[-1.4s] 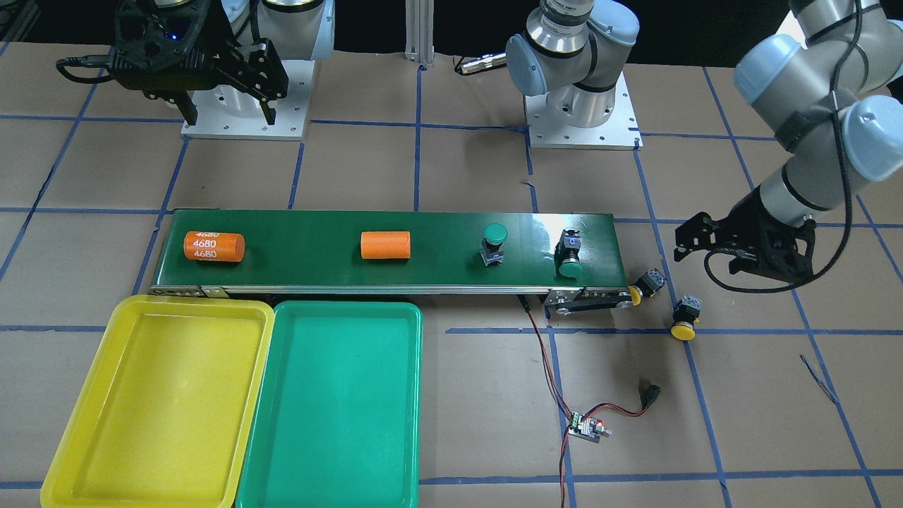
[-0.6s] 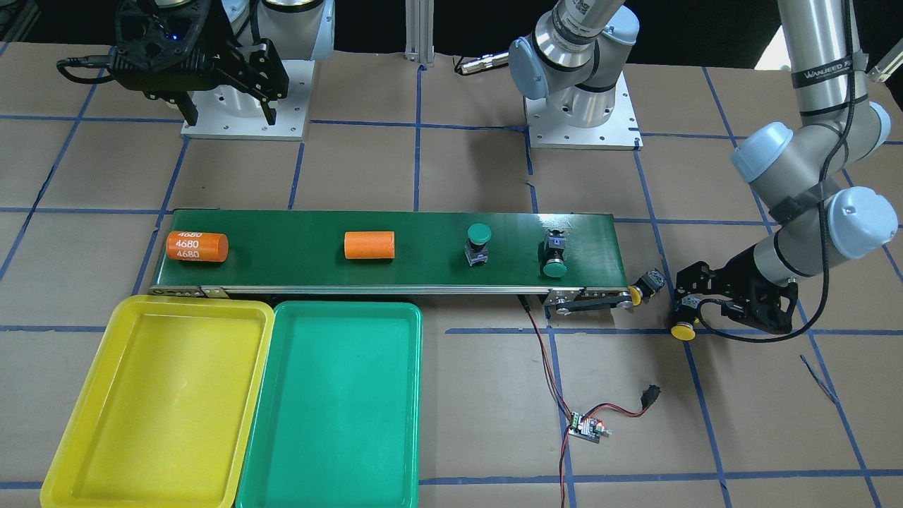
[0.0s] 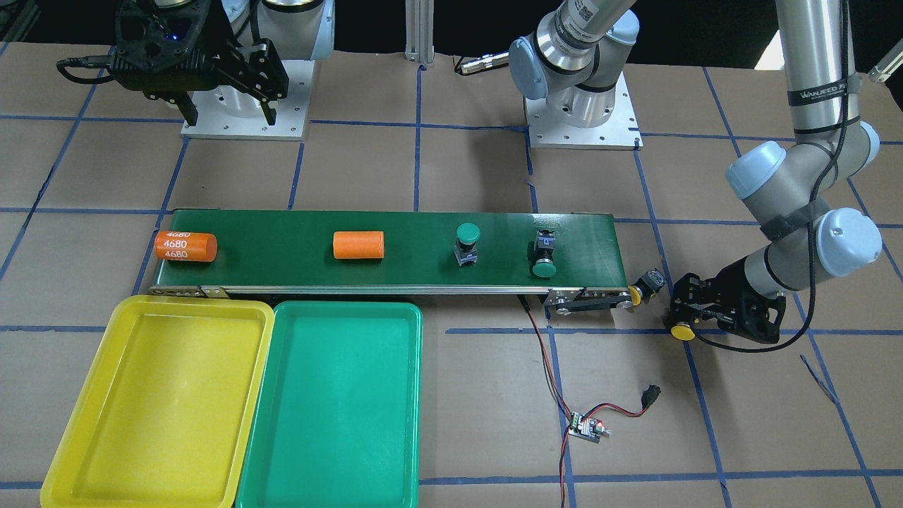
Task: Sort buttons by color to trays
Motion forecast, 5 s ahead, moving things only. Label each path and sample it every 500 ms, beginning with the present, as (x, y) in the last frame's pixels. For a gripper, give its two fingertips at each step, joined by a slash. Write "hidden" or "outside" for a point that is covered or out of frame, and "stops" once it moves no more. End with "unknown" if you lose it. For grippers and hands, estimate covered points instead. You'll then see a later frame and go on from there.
orange cylinder with white print: (185, 247) (166, 246) (148, 246) (129, 246) (125, 244) stops
plain orange cylinder: (358, 246) (348, 246) (337, 246) (326, 246) (316, 245) (306, 245) (296, 244) (285, 244) (274, 244) (264, 244) (253, 244)
green push button: (467, 244) (456, 244) (446, 244) (435, 244) (425, 244) (415, 244) (404, 244) (394, 244) (383, 244) (372, 244) (362, 244)
green push button: (543, 254) (533, 254) (524, 254) (514, 254) (504, 254) (494, 254) (483, 254) (473, 254) (463, 254) (453, 254) (443, 254)
yellow push button: (684, 319) (660, 295) (636, 271) (612, 246) (591, 245) (571, 244) (553, 243) (543, 243) (533, 243) (523, 243) (514, 243)
robot's left gripper: (701, 315)/(671, 304) (707, 314)/(687, 308) (700, 268)/(679, 265) (624, 238)/(603, 236) (619, 233)/(584, 230) (685, 249)/(634, 240) (714, 273)/(669, 252) (692, 288)/(651, 260) (678, 288)/(641, 258) (663, 294)/(630, 263) (664, 294)/(648, 279)
robot's right gripper: (270, 122)/(199, 122) (270, 122)/(199, 122) (270, 122)/(199, 122) (270, 122)/(198, 122) (270, 122)/(198, 122) (270, 122)/(198, 122) (275, 118)/(203, 119) (284, 125)/(216, 126) (299, 170)/(239, 171) (305, 217)/(251, 218) (307, 221)/(252, 222)

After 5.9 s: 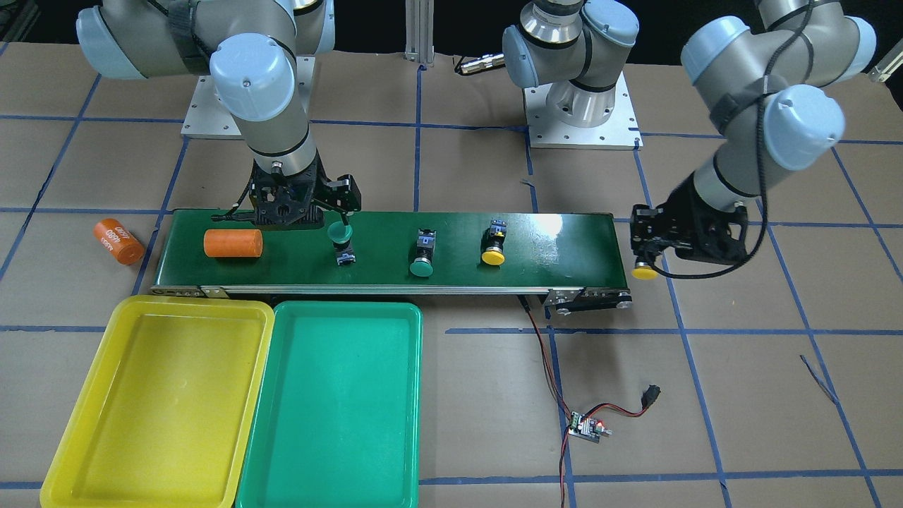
plain orange cylinder: (233, 243) (223, 243) (212, 243) (202, 242) (191, 242) (181, 241) (171, 241) (153, 252) (120, 280) (102, 295) (102, 293)
green push button: (341, 244) (331, 244) (321, 246) (315, 275) (308, 304) (308, 338) (324, 383) (334, 412) stops
green push button: (423, 254) (414, 254) (404, 254) (395, 253) (385, 253) (375, 253) (366, 253) (356, 253) (346, 254) (336, 254) (325, 254)
yellow push button: (495, 243) (486, 243) (476, 243) (467, 242) (457, 242) (447, 241) (438, 241) (428, 241) (419, 241) (409, 241) (400, 241)
yellow push button: (645, 257) (619, 251) (593, 245) (585, 245) (576, 244) (567, 244) (558, 244) (548, 244) (539, 244) (529, 244) (520, 244)
robot's left gripper: (655, 248)/(633, 245) (618, 231)/(597, 232) (650, 233)/(603, 234) (719, 193)/(659, 195) (685, 168)/(620, 165) (653, 176)/(591, 171) stops
robot's right gripper: (344, 220)/(290, 222) (346, 221)/(292, 223) (344, 227)/(294, 230) (328, 236)/(304, 237) (325, 275)/(297, 277) (321, 312)/(287, 314) (330, 310)/(275, 314) (337, 271)/(290, 273) (344, 250)/(302, 250) stops

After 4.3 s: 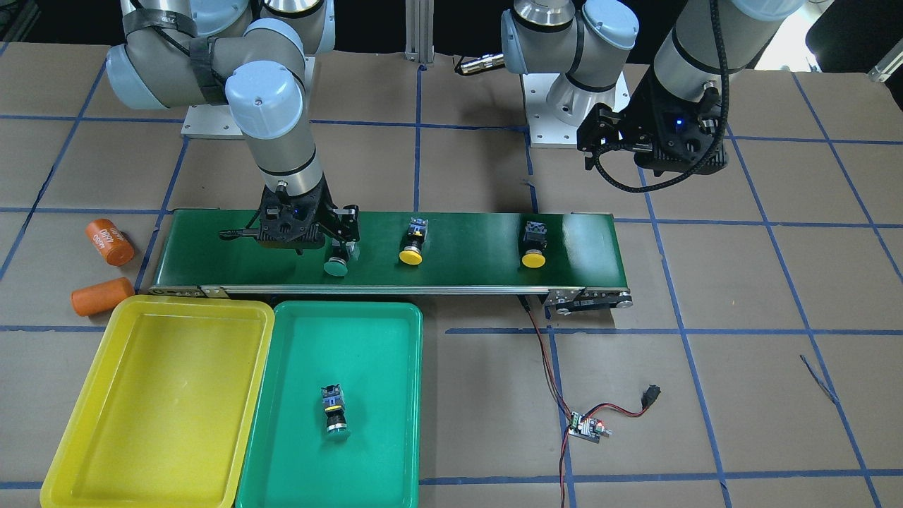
green push button: (340, 254) (330, 254) (320, 255) (313, 271) (310, 294) (309, 320) (309, 340) stops
yellow push button: (413, 241) (404, 241) (394, 241) (384, 241) (374, 241) (364, 240) (354, 240) (343, 240) (333, 240) (322, 241) (300, 252)
yellow push button: (533, 244) (524, 244) (514, 244) (504, 244) (494, 244) (485, 244) (475, 244) (465, 244) (454, 244) (444, 244) (434, 244)
robot's right gripper: (345, 250)/(303, 250) (347, 252)/(305, 252) (342, 247)/(305, 246) (328, 258)/(309, 258) (312, 296)/(284, 296) (312, 303)/(273, 303) (302, 277)/(262, 277) (292, 241)/(255, 240) (310, 233)/(272, 230) (333, 228)/(296, 224) (331, 233)/(296, 229)

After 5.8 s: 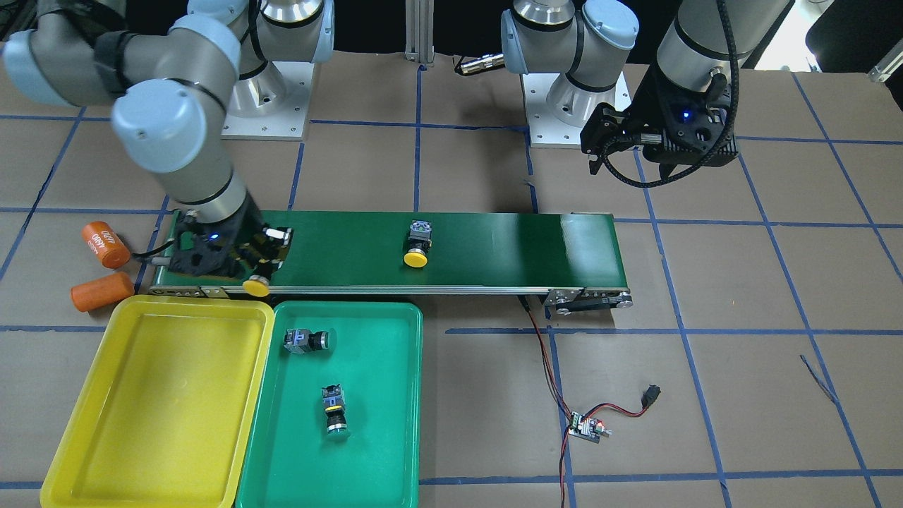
yellow push button: (264, 272) (150, 345) (139, 359) (140, 366) stops
yellow push button: (418, 244) (407, 244) (397, 244) (387, 244) (377, 244) (367, 243) (356, 243) (346, 243) (336, 243) (326, 244) (316, 245)
robot's right gripper: (275, 264)/(256, 262) (163, 334)/(141, 335) (131, 355)/(105, 356) (154, 329)/(114, 332) (239, 267)/(200, 266) (282, 226)/(247, 225) (289, 227)/(251, 226) (297, 229)/(244, 227) (328, 227)/(276, 228) (336, 234)/(285, 235) (337, 236)/(286, 237)

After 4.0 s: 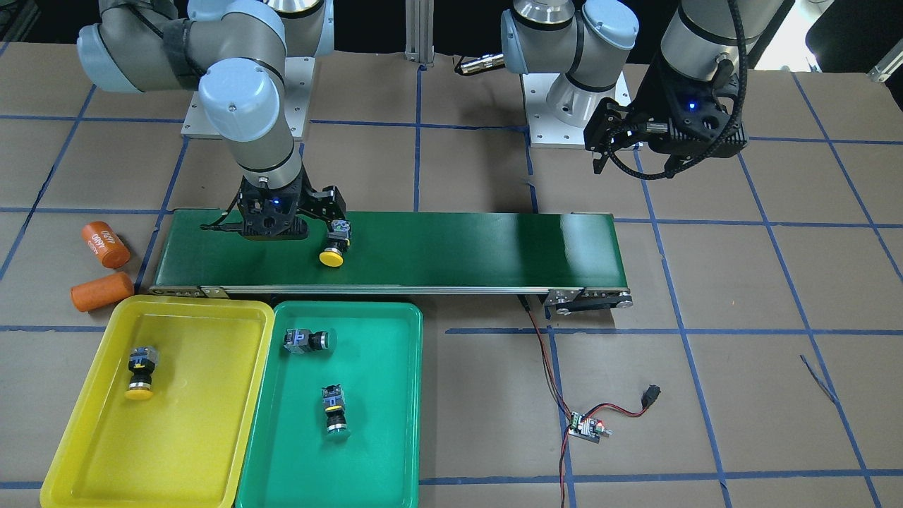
yellow push button: (336, 243) (326, 244) (316, 245) (307, 245) (255, 277) (168, 332) (166, 362) (190, 381) stops
robot's right gripper: (328, 227)/(276, 228) (336, 234)/(285, 235) (337, 236)/(286, 237) (322, 246)/(297, 246) (277, 280)/(252, 280) (176, 337)/(149, 339) (164, 344)/(136, 346) (176, 335)/(122, 340) (219, 269)/(146, 279) (280, 178)/(204, 191) (286, 175)/(211, 186)

